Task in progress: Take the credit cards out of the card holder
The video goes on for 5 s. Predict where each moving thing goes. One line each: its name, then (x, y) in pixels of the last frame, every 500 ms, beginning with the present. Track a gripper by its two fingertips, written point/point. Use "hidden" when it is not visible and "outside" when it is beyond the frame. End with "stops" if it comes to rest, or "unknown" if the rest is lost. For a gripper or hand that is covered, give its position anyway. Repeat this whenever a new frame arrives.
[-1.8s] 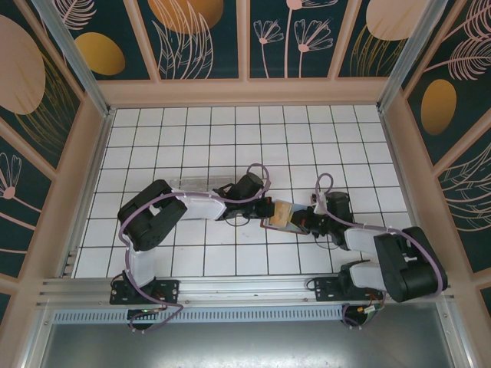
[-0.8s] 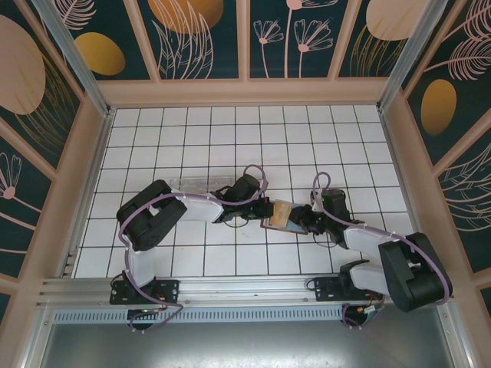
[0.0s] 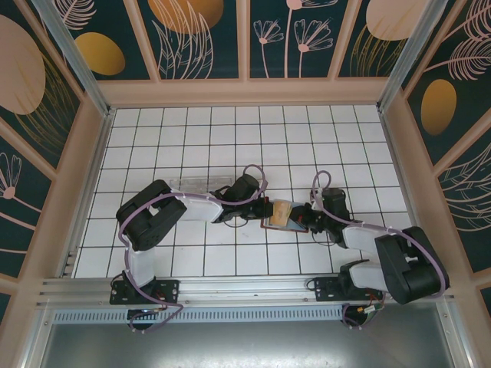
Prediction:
gold printed card: (281, 214) (288, 214) (299, 212) (296, 202) (263, 191) (228, 187) (218, 205) (218, 209) stops
robot's left gripper: (272, 211)/(273, 211) (272, 212)/(272, 212) (269, 212)/(270, 212) (251, 203)/(273, 200) (204, 166)/(229, 159) (145, 169)/(171, 156) (135, 178)/(161, 165) (131, 181)/(157, 168) (132, 183)/(158, 169) (133, 184)/(159, 171) (136, 184)/(163, 172)
robot's right gripper: (288, 213)/(289, 214) (296, 214)/(297, 214) (305, 211)/(305, 211) (303, 203)/(303, 203) (274, 185)/(274, 185) (230, 179)/(230, 178) (211, 197)/(211, 197) (214, 206)/(214, 205) (217, 207)/(217, 207) (217, 208)/(217, 207) (217, 207)/(217, 200)

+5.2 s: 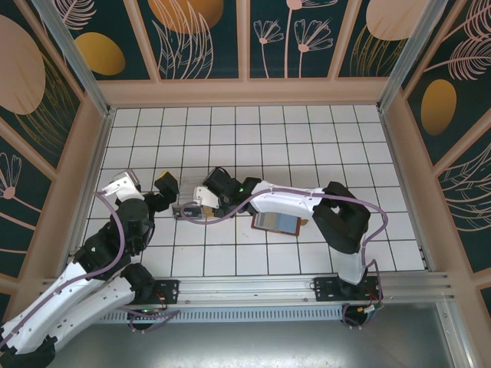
robot's left gripper: (137, 184)/(163, 172) (164, 181)/(189, 174) (230, 200)/(244, 198) (256, 210)/(267, 209) (260, 213)/(271, 213) (266, 215)/(278, 214) (262, 212)/(275, 212) (262, 212)/(274, 212) (264, 215)/(276, 215) (268, 215)/(282, 215) (268, 213)/(288, 214)
robot's right gripper: (217, 205)/(217, 199) (236, 186)/(240, 180) (282, 201)/(286, 201) (293, 215)/(293, 215) (294, 218)/(294, 218) (293, 218)/(294, 219) (301, 218)/(301, 218) stops

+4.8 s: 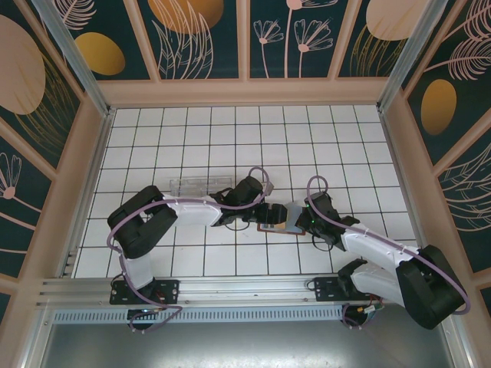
robot's left gripper: (268, 214)/(287, 215) (262, 207)/(281, 208) (262, 209)/(277, 211) (264, 215)/(280, 216) (265, 214)/(285, 215) (266, 214)/(285, 215) (264, 214)/(283, 215) (264, 214)/(276, 215) stops
robot's right gripper: (303, 219)/(303, 219) (306, 218)/(307, 219) (304, 211)/(306, 212) (303, 220)/(305, 221) (303, 220)/(305, 221) (304, 220)/(306, 221) (293, 202)/(295, 203) (284, 214)/(286, 215) (280, 214)/(282, 215) stops

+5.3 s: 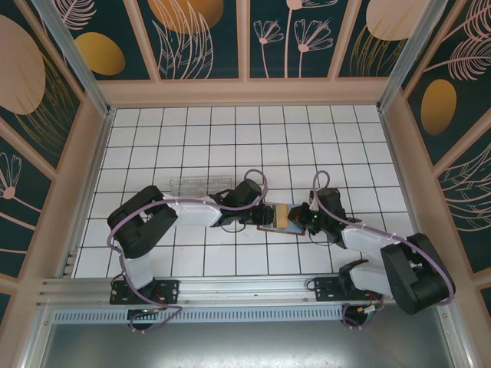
gold card with black stripe: (280, 215) (282, 217) (283, 217) (282, 218) (284, 217) (290, 206) (298, 189) (242, 182) (219, 207) stops
robot's left gripper: (266, 216)/(273, 216) (267, 216)/(271, 216) (275, 209)/(278, 209) (273, 213)/(275, 213) (273, 213)/(275, 213) (273, 212)/(275, 213) (249, 175)/(269, 174) (174, 174)/(199, 165) (152, 185)/(175, 174) (151, 187)/(175, 177) (152, 188)/(176, 178)
robot's right gripper: (287, 215)/(288, 215) (290, 215)/(291, 215) (290, 217)/(290, 217) (288, 217)/(290, 219) (287, 218)/(287, 218) (302, 210)/(302, 211) (303, 188)/(303, 188) (248, 180)/(248, 180) (215, 199)/(215, 198) (215, 205)/(215, 204) (218, 206)/(218, 206)

